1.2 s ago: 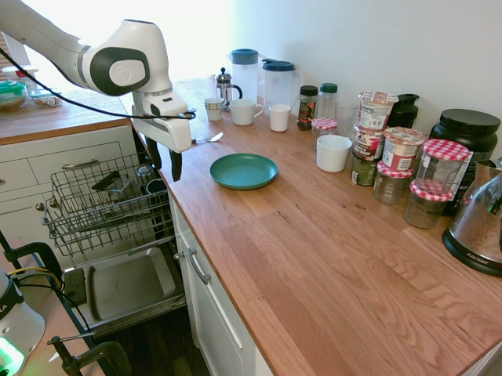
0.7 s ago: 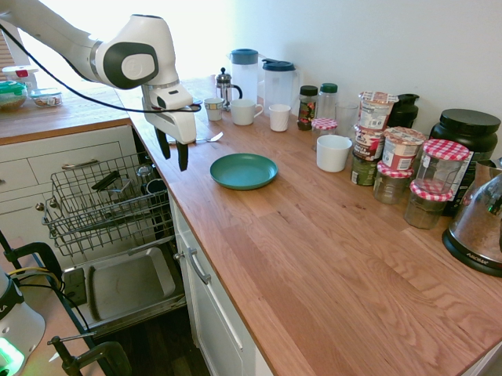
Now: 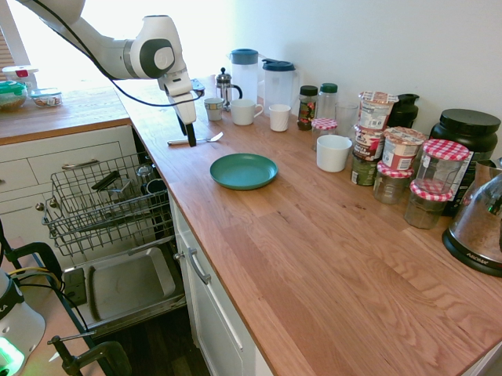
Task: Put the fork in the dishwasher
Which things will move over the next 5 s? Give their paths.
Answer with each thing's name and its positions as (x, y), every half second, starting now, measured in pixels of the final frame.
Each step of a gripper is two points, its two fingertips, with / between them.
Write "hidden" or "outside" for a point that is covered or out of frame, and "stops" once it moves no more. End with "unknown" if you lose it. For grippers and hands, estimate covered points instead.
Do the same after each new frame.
silver metal fork: (196, 140) (196, 140) (196, 140) (196, 140) (196, 140) (196, 140) (197, 141) (181, 136) (146, 126) (119, 126) (100, 141)
gripper: (194, 145)/(188, 135) (201, 139)/(198, 129) (201, 143)/(202, 133) (199, 143)/(200, 134) (200, 143)/(201, 135) (198, 144)/(199, 137) (197, 143)/(197, 139) (200, 139)/(200, 138) (166, 121)/(165, 120) (117, 129)/(117, 128) (103, 138)/(103, 137)

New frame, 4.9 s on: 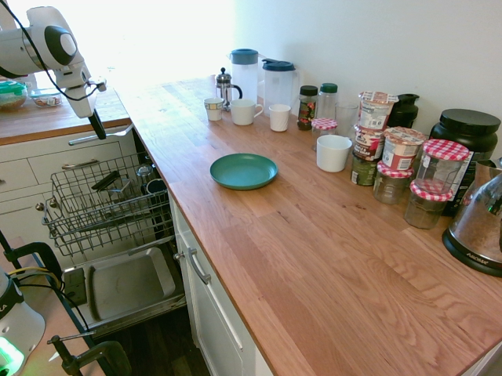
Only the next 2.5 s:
silver metal fork: (101, 136) (92, 168) (100, 190) (113, 204) (120, 213) (120, 215)
gripper: (105, 135)/(105, 135) (96, 167)/(96, 166) (103, 191)/(103, 191) (115, 206)/(115, 206) (119, 214)/(119, 213) (119, 214)/(118, 212)

